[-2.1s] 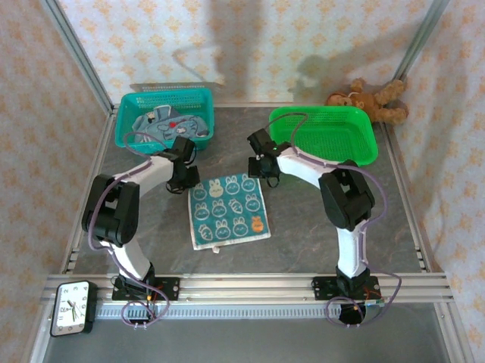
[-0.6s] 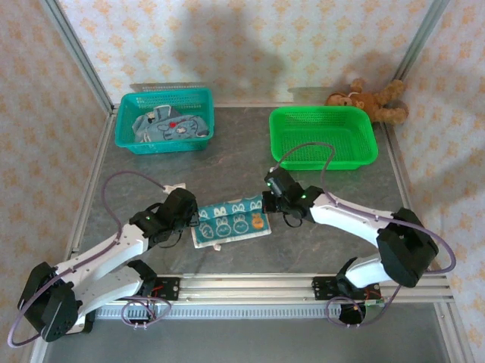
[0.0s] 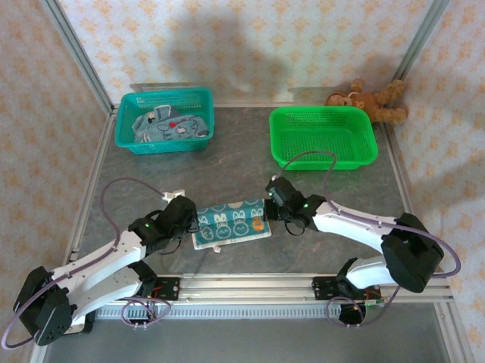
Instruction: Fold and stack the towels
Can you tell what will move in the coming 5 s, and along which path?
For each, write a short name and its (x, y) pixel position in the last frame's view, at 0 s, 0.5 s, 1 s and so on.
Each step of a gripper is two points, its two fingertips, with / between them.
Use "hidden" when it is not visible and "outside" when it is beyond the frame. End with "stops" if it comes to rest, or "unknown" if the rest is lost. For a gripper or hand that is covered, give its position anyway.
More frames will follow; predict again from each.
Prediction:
teal rabbit-print towel: (230, 222) (230, 223) (230, 223) (230, 224) (229, 225) (229, 227) (229, 229) (230, 232) (230, 232) (229, 233) (233, 225)
robot's left gripper: (192, 217)/(192, 217) (182, 220)/(196, 216) (186, 232)/(193, 229) (194, 231)/(194, 231) (193, 226)/(193, 226) (192, 231)/(192, 231) (194, 245)/(194, 245) (193, 254)/(199, 250) (187, 247)/(199, 241) (187, 247)/(195, 244) (187, 247)/(195, 244)
robot's right gripper: (268, 207)/(268, 207) (267, 213)/(278, 212) (267, 218)/(274, 218) (266, 221)/(269, 221) (267, 215)/(267, 215) (269, 216)/(269, 216) (270, 225)/(270, 225) (268, 231)/(272, 231) (263, 221)/(275, 221) (257, 226)/(269, 224) (258, 224)/(258, 224)

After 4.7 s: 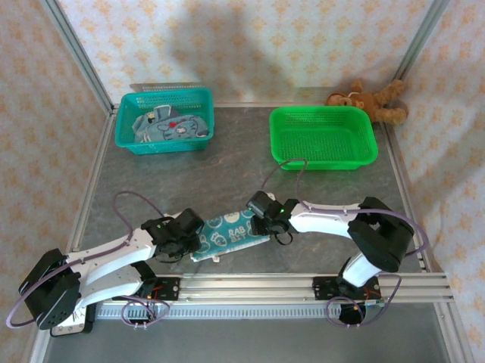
teal rabbit-print towel: (229, 233) (235, 220) (246, 190) (264, 151) (277, 142) (287, 144) (296, 146) (302, 147) (304, 147) (307, 147) (310, 147)
robot's left gripper: (187, 247)/(195, 244) (188, 241)/(197, 238) (186, 218)/(211, 209) (185, 214)/(211, 206) (185, 211)/(211, 203) stops
robot's right gripper: (257, 227)/(268, 225) (263, 223)/(264, 223) (269, 165)/(269, 165) (278, 127)/(278, 127) (303, 115)/(303, 115) (314, 131)/(314, 131) (324, 143)/(324, 143) (324, 144)/(324, 144) (330, 142)/(330, 142) (335, 141)/(335, 141) (330, 139)/(342, 139)

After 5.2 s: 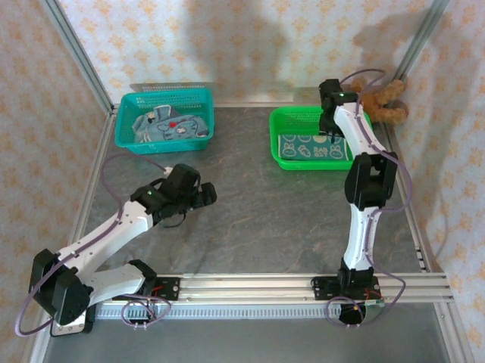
blue bear towel with red bow: (174, 127) (174, 127) (174, 127) (177, 126) (178, 106) (185, 100) (201, 140) (216, 181) (229, 213) stops
robot's left gripper: (183, 202)/(210, 194) (164, 152)/(190, 142) (170, 129)/(188, 122) (185, 129)/(185, 129) (173, 94)/(173, 94) (184, 90)/(184, 90) (221, 184)/(221, 184) (213, 200)/(233, 199) (190, 194)/(201, 191) (192, 192)/(202, 189) (196, 192)/(197, 192)
robot's right gripper: (330, 133)/(344, 135) (309, 132)/(334, 140) (296, 138)/(321, 149) (295, 142)/(321, 153) (293, 147)/(319, 158) (289, 144)/(314, 156) (288, 152)/(312, 163) (270, 165)/(296, 170) (261, 180)/(273, 182) (260, 185)/(271, 187) (258, 189)/(268, 190)

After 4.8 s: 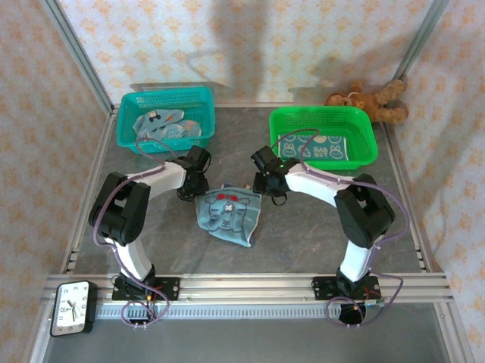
blue bear towel with red bow: (229, 213) (228, 213) (228, 212) (228, 199) (226, 155) (220, 133) (216, 129) (213, 140) (255, 169) (270, 178) (259, 182)
robot's left gripper: (195, 192)/(199, 191) (196, 192)/(197, 191) (196, 192)/(196, 192) (193, 176)/(193, 176) (180, 119)/(180, 119) (168, 93)/(168, 93) (161, 84)/(161, 84) (150, 92)/(150, 92) (141, 109)/(141, 109) (175, 137)/(184, 133) (182, 166)/(195, 162)
robot's right gripper: (259, 188)/(269, 189) (256, 190)/(265, 191) (258, 191)/(259, 191) (263, 172)/(263, 172) (265, 123)/(266, 123) (268, 94)/(268, 94) (267, 81)/(267, 81) (274, 79)/(274, 79) (277, 97)/(277, 97) (253, 115)/(253, 115) (239, 135)/(239, 135)

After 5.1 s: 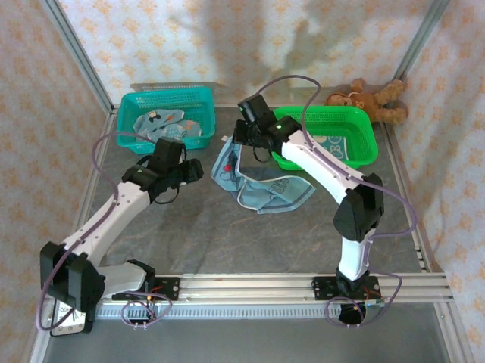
blue bear towel with red bow: (257, 184) (262, 188) (262, 188) (262, 188) (262, 188) (252, 172) (233, 144) (223, 136) (219, 150) (235, 170) (237, 181)
robot's left gripper: (185, 173)/(198, 169) (200, 181)/(210, 177) (205, 175)/(214, 170) (212, 176)/(220, 173) (214, 175)/(214, 175) (203, 137)/(203, 137) (186, 90)/(186, 90) (174, 84)/(174, 84) (150, 97)/(150, 97) (174, 108)/(174, 108) (191, 120)/(191, 120)
robot's right gripper: (241, 134)/(241, 134) (260, 153)/(260, 153) (263, 154)/(264, 154) (263, 155)/(263, 155) (263, 156)/(263, 156) (266, 137)/(266, 137) (276, 95)/(276, 95) (278, 79)/(278, 79) (283, 92)/(283, 92) (279, 93)/(279, 93) (260, 114)/(260, 114)

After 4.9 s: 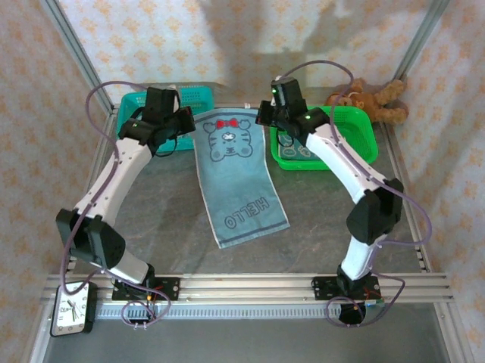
blue bear towel with red bow: (236, 179) (237, 186) (240, 193) (243, 201) (243, 204) stops
robot's left gripper: (188, 119)/(188, 119) (194, 133)/(194, 133) (197, 161)/(197, 161) (206, 185)/(206, 185) (208, 203)/(208, 203) (211, 214)/(211, 214) (209, 223)/(223, 221) (209, 223)/(219, 221) (212, 232)/(218, 230) (215, 236)/(218, 235) (217, 236)/(217, 236)
robot's right gripper: (262, 111)/(263, 111) (256, 123)/(256, 123) (267, 146)/(267, 146) (277, 164)/(277, 164) (279, 185)/(279, 185) (280, 199)/(280, 199) (276, 205)/(289, 205) (280, 208)/(291, 208) (282, 214)/(291, 215) (283, 214)/(289, 215) (280, 217)/(284, 217)

